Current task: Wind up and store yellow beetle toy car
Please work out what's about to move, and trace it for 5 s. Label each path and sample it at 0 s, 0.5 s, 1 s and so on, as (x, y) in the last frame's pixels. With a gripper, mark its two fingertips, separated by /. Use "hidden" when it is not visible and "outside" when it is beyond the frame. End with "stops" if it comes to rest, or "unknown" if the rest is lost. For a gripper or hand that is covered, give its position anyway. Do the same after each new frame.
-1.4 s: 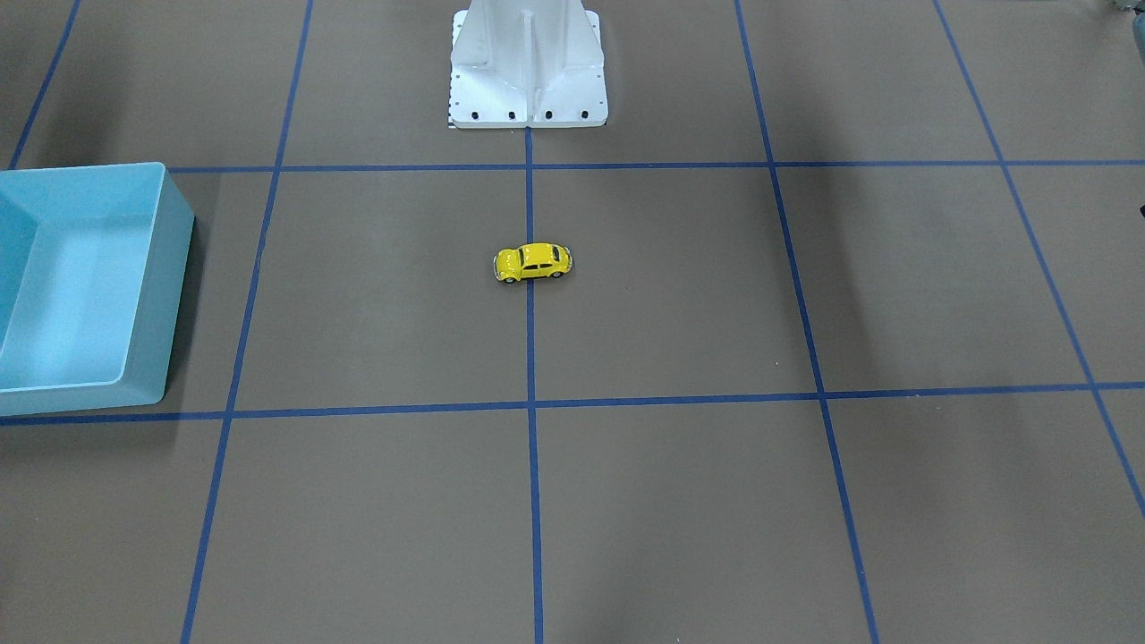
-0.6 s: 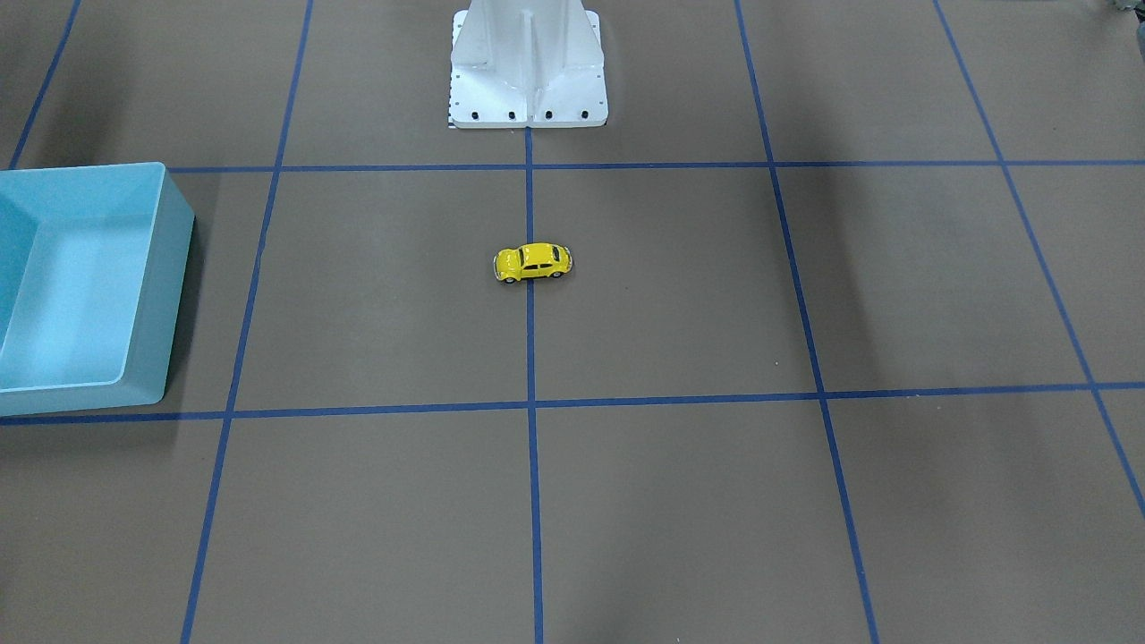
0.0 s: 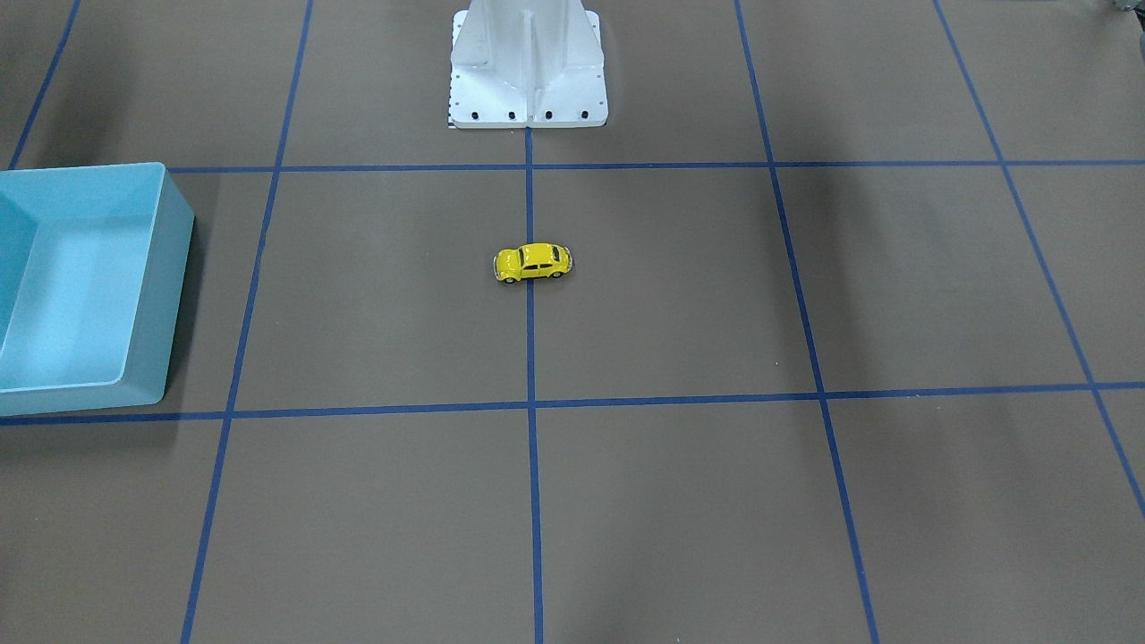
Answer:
robot's left gripper: outside outside/(1102, 292) (1039, 297)/(994, 323) (949, 281)/(908, 317) (825, 234)/(789, 280) (784, 207)/(752, 254) (763, 204)/(733, 249) (716, 192)/(696, 239) (652, 197)/(638, 247) (602, 219)/(590, 271) (570, 227)/(561, 278)

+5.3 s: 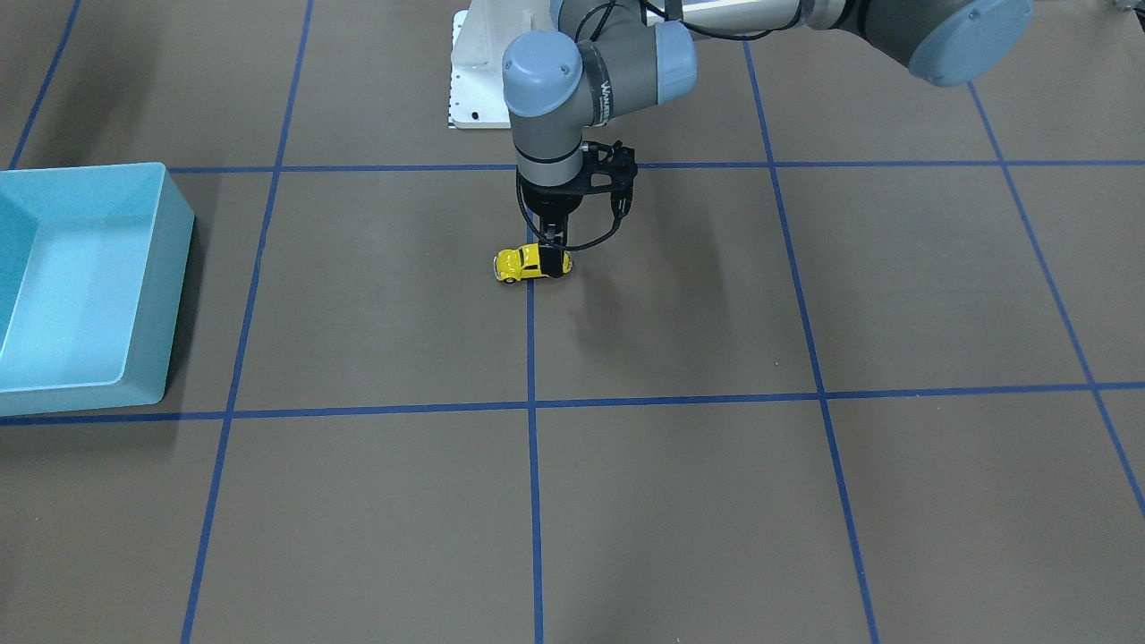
yellow beetle toy car: (533, 263) (533, 263) (533, 263) (533, 263) (533, 263) (536, 262) (539, 261) (546, 261) (551, 262) (556, 263) (560, 264)
robot's left gripper: (560, 222)/(554, 273) (548, 222)/(545, 273) (543, 227)/(540, 277) (541, 230)/(538, 275) (540, 243)/(539, 269) (542, 245)/(541, 268) (545, 246)/(544, 269) (554, 246)/(552, 269) (558, 246)/(557, 269) (561, 248)/(559, 271) (569, 249)/(567, 272)

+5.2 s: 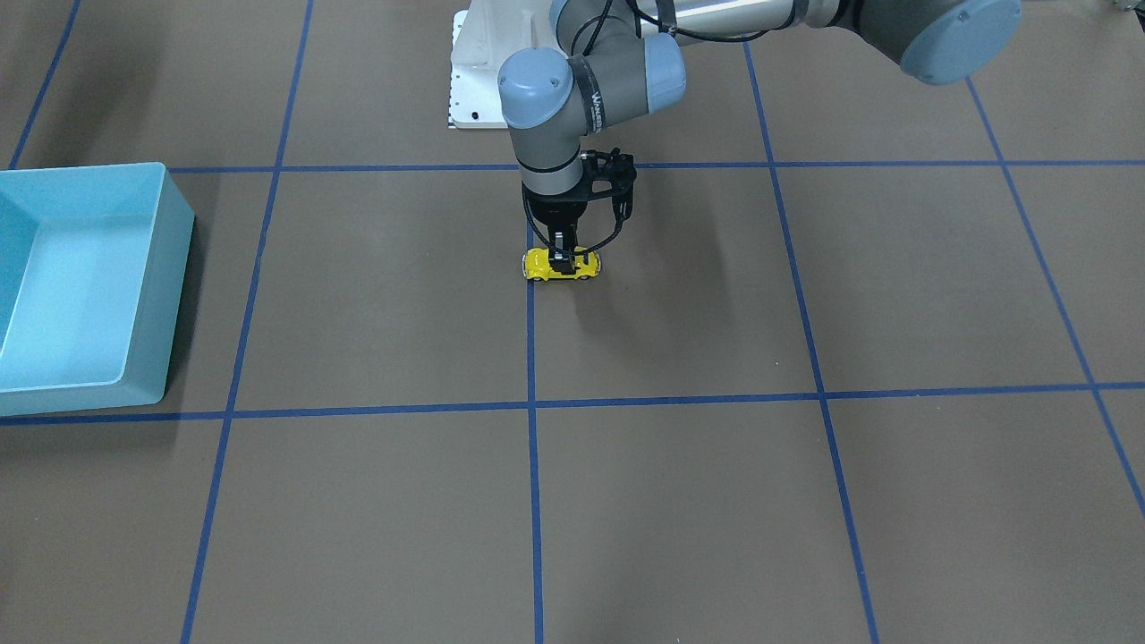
yellow beetle toy car: (562, 265) (568, 265) (573, 266) (578, 268) (584, 269) (555, 268) (428, 260) (300, 252) (257, 250) (242, 249) (231, 249)
robot's left gripper: (570, 250)/(568, 272) (577, 249)/(575, 271) (581, 251)/(579, 273) (587, 254)/(585, 277) (595, 255)/(592, 278) (599, 254)/(595, 279) (602, 233)/(592, 281) (624, 235)/(606, 282) (659, 253)/(626, 294) (709, 269)/(664, 303) (769, 289)/(715, 317)

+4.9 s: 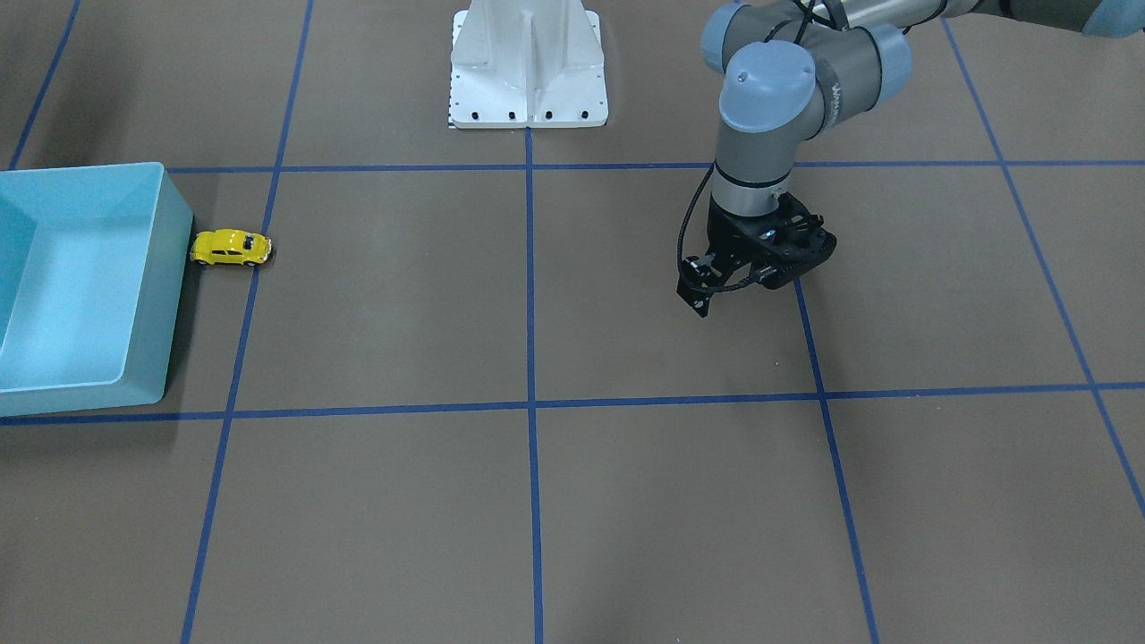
robot's left gripper: (754, 283)/(701, 312) (836, 300)/(777, 322) (945, 307)/(878, 317) (1063, 292)/(992, 293) (1141, 265)/(1068, 260) outside/(1081, 238) outside/(1094, 231) outside/(1110, 225) outside/(1119, 222) outside/(1127, 218) outside/(1137, 215)
robot's right gripper: outside outside outside outside (43, 281)/(9, 236) (120, 277)/(104, 224) (185, 268)/(179, 213) (235, 266)/(232, 215) (229, 272)/(228, 223) (209, 269)/(209, 221) (220, 268)/(219, 220)

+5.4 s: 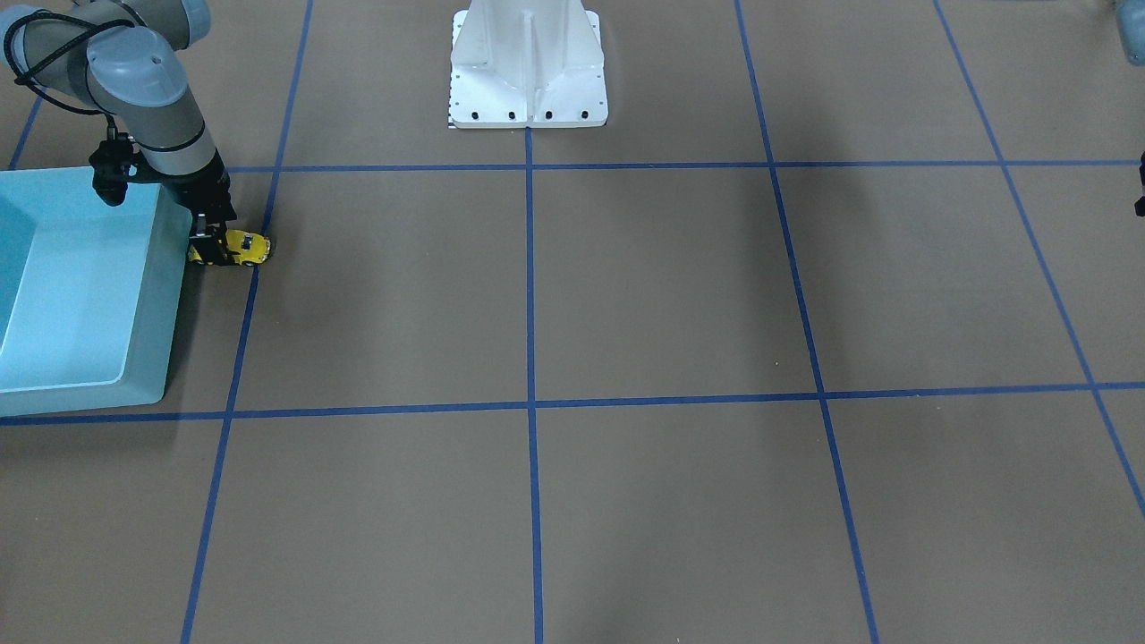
yellow beetle toy car: (231, 249) (236, 242) (251, 229) (225, 222) (150, 225) (75, 229) (50, 260) (53, 262) (67, 268) stops
robot's left gripper: outside/(1139, 214) outside/(1143, 214) outside outside outside outside outside outside outside outside outside
robot's right gripper: (228, 265)/(228, 219) (233, 255)/(233, 232) (256, 246)/(256, 222) (254, 229)/(252, 203) (176, 239)/(170, 212) (85, 244)/(82, 216) (50, 278)/(50, 252) (53, 277)/(56, 252) (62, 278)/(68, 236) (86, 268)/(86, 220) (52, 251)/(25, 220)

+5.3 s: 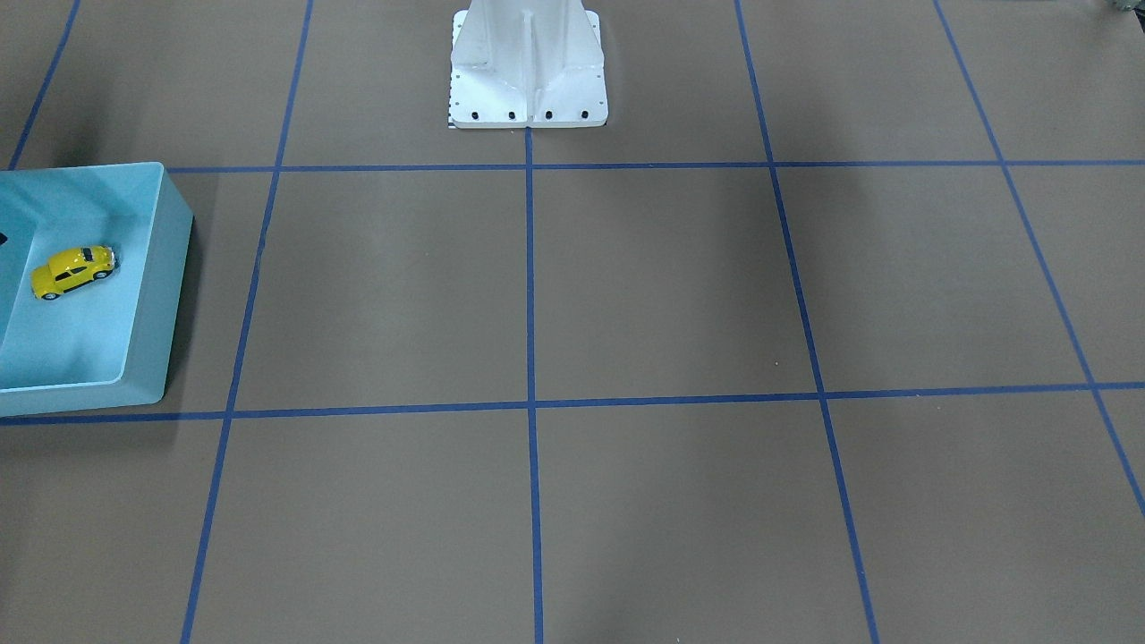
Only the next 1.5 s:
robot's right gripper: (5, 248)/outside outside outside outside

